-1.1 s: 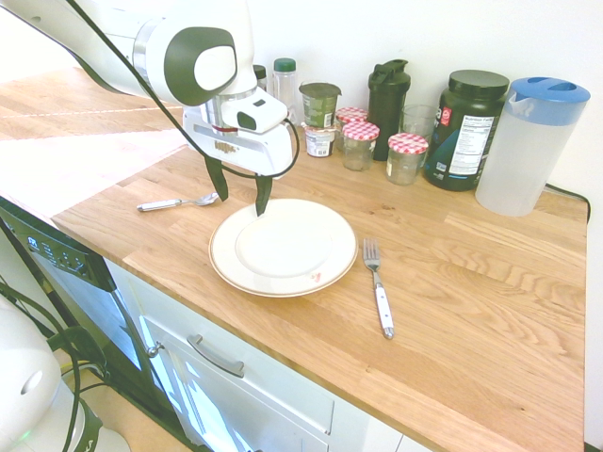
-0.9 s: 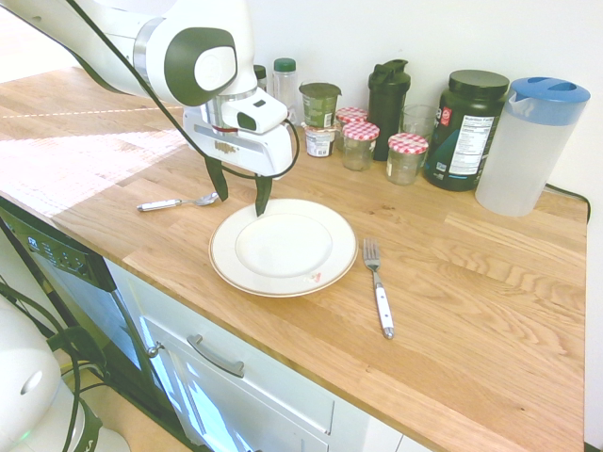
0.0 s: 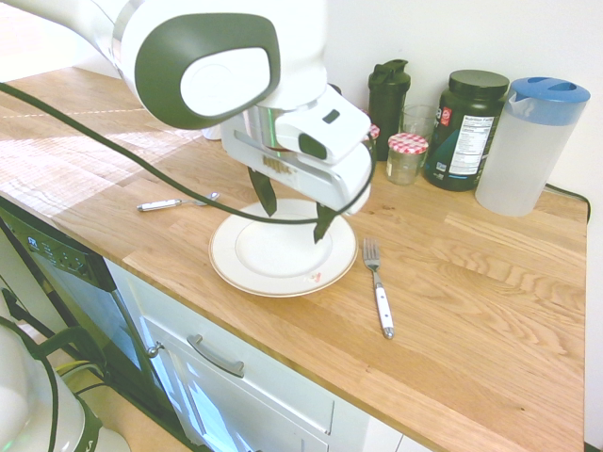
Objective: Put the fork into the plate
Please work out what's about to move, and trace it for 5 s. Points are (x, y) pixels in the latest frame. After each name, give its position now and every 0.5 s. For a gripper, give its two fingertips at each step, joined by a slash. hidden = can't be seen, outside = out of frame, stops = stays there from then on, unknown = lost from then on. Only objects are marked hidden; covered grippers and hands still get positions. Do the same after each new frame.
white-handled fork: (378, 285) (378, 285) (378, 285) (378, 285) (378, 285) (378, 285) (380, 285) (393, 283) (394, 280) (382, 265) (341, 238)
gripper: (319, 235)/(275, 211) (376, 282)/(325, 258) (403, 299)/(348, 275) (410, 304)/(358, 281) (403, 305)/(353, 283) (409, 306)/(361, 284) (398, 307)/(369, 293) (390, 303)/(382, 299) (390, 302)/(384, 299) (384, 284)/(378, 282) (337, 242)/(331, 241)

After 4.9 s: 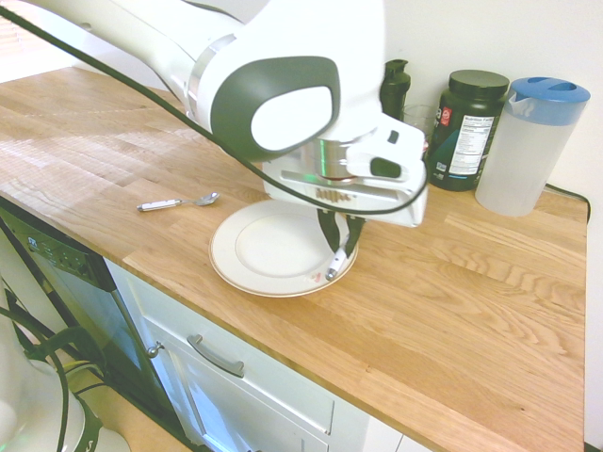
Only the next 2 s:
white-handled fork: (347, 240) (303, 225) (295, 227) (293, 238) (295, 239)
gripper: (345, 247)/(339, 246) (301, 233)/(296, 232) (292, 233)/(287, 233) (291, 246)/(286, 245) (293, 247)/(288, 246)

